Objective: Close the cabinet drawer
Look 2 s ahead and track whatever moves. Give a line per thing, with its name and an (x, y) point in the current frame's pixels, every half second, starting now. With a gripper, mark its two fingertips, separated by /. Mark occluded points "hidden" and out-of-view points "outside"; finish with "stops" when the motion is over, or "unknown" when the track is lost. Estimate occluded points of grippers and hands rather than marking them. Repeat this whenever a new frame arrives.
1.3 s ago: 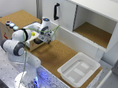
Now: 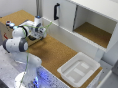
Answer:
wooden drawer with black handle: (30, 37) (27, 35) (26, 34) stops
gripper: (39, 37)/(39, 37) (35, 35)/(35, 35) (35, 34)/(35, 34) (36, 34)/(36, 34) (39, 36)/(34, 33)

